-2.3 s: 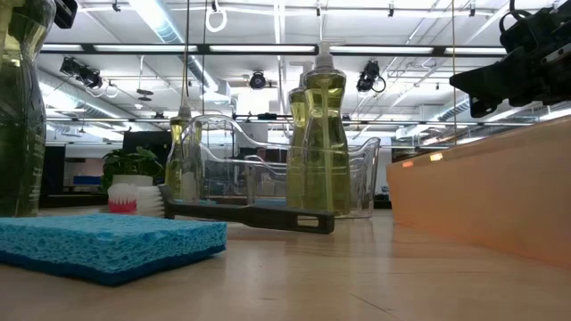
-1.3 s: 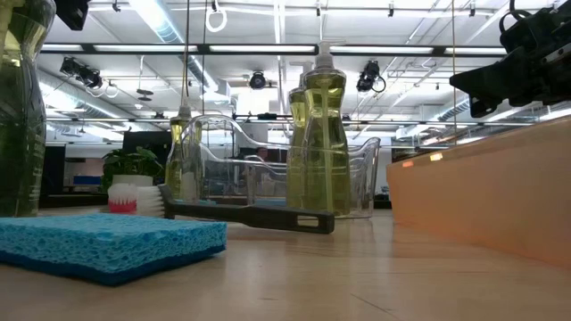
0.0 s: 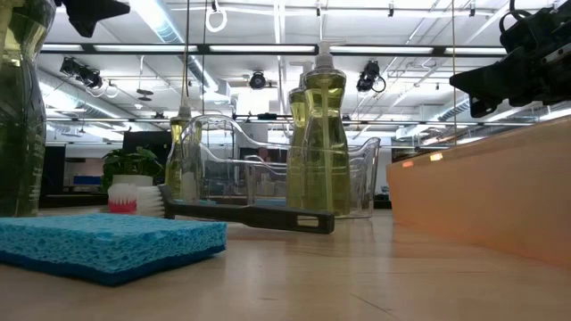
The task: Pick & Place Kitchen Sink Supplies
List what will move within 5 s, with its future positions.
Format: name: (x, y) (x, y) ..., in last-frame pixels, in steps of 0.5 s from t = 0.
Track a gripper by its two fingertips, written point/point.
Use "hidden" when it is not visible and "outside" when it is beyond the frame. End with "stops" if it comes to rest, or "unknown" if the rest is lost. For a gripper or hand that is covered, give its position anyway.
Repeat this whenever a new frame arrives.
robot's left gripper: (130, 11)/outside (131, 20)/outside (133, 24)/(124, 4) (132, 28)/(122, 10) (137, 38)/(130, 24) (137, 47)/(136, 36) (135, 51)/(137, 41) (143, 59)/(146, 51) (151, 47)/(154, 41) (150, 49)/(153, 42) (144, 46)/(148, 37)

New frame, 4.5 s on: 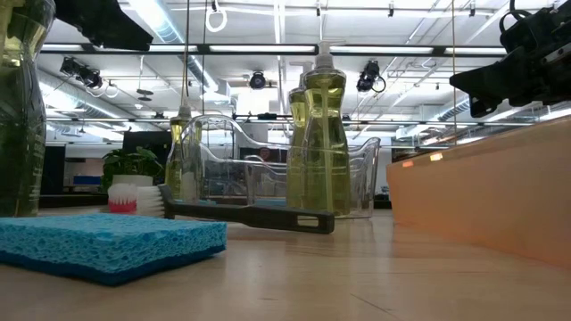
robot's left gripper: (150, 49)/(153, 42) (144, 46)/(148, 37) (146, 41)/(152, 32) (153, 49)/(161, 42) (154, 48)/(164, 44) (160, 49)/(171, 43) (158, 50)/(170, 44) (162, 51)/(174, 45) (167, 53)/(178, 45) (168, 78)/(183, 74) (174, 100)/(190, 96)

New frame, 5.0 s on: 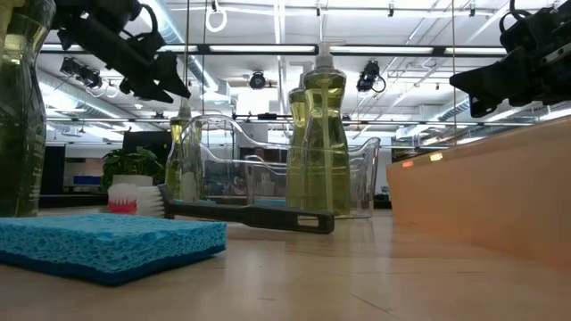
yellow soap pump bottle: (184, 155) (184, 155) (184, 155) (184, 155) (184, 155) (188, 128) (201, 90) (213, 61) (229, 54) (241, 76) (251, 105)
robot's left gripper: (174, 100)/(190, 96) (182, 108)/(199, 105) (185, 109)/(198, 105) (192, 109)/(200, 107) (194, 108)/(198, 107) (193, 79)/(198, 77) (206, 37)/(209, 32) (222, 7)/outside outside (263, 15)/(262, 5) (267, 44)/(266, 37)

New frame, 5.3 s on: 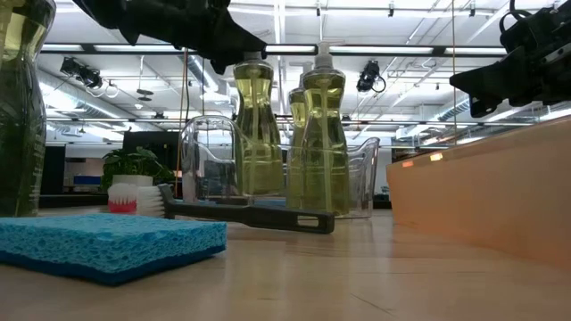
yellow soap pump bottle: (257, 122) (259, 127) (261, 132) stops
robot's left gripper: (264, 53)/(264, 47) (266, 66)/(266, 59) (265, 68)/(265, 56) (249, 55)/(243, 34) outside outside outside outside outside outside outside

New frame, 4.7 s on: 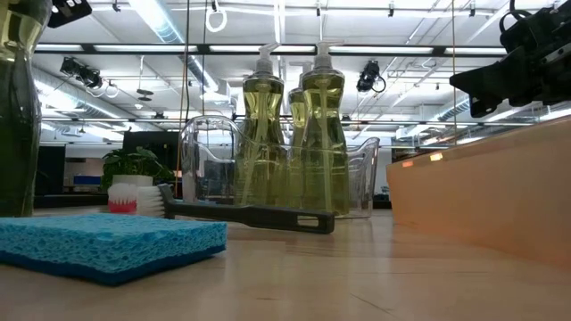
yellow soap pump bottle: (4, 100) (4, 100) (7, 100) (15, 100) (24, 100) (13, 95) (13, 76) (56, 52) (115, 39) (174, 33) (203, 35)
robot's left gripper: outside (45, 3)/outside (53, 4)/outside (73, 11)/outside (74, 2)/outside outside outside outside outside outside outside

